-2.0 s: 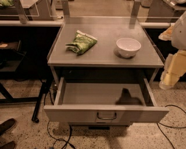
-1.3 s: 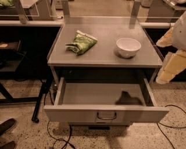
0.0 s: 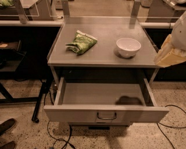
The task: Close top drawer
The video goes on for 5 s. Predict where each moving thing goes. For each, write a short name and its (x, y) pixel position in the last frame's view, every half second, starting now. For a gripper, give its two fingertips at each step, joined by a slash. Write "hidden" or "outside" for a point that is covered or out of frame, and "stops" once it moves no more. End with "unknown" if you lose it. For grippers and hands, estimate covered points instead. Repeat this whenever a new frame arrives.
robot gripper with yellow fingers: (155, 60)/(156, 63) (158, 66)/(160, 69) (159, 76)/(160, 79) (157, 87)/(158, 90) (155, 99)/(157, 102) (151, 109)/(153, 112) (149, 113)/(150, 116) (146, 119)/(148, 122) (144, 122)/(146, 125) (142, 119)/(144, 122) (140, 117)/(142, 120)

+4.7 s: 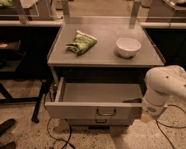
gray top drawer: (105, 98) (105, 97) (105, 96) (105, 96) (105, 93) (104, 91) (104, 91) (104, 91) (104, 91) (104, 88) (104, 88)
robot gripper with yellow fingers: (141, 118)/(143, 121) (140, 116)/(142, 119) (139, 115)/(141, 118) (141, 110)/(140, 124) (141, 105)/(140, 129) (141, 102)/(140, 130) (141, 106)/(140, 124) (138, 111)/(140, 114) (136, 104)/(138, 107) (135, 101)/(137, 104) (135, 101)/(137, 104)

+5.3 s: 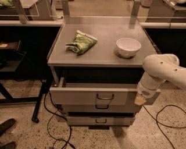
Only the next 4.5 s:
gray top drawer: (104, 88) (104, 84) (104, 83) stops
robot gripper with yellow fingers: (135, 101)/(137, 104) (138, 91)/(136, 113) (138, 90)/(135, 114) (138, 93)/(135, 112) (135, 102)/(137, 105) (133, 96)/(135, 99) (132, 92)/(134, 95) (132, 92)/(134, 95) (132, 92)/(134, 95) (134, 85)/(132, 104)

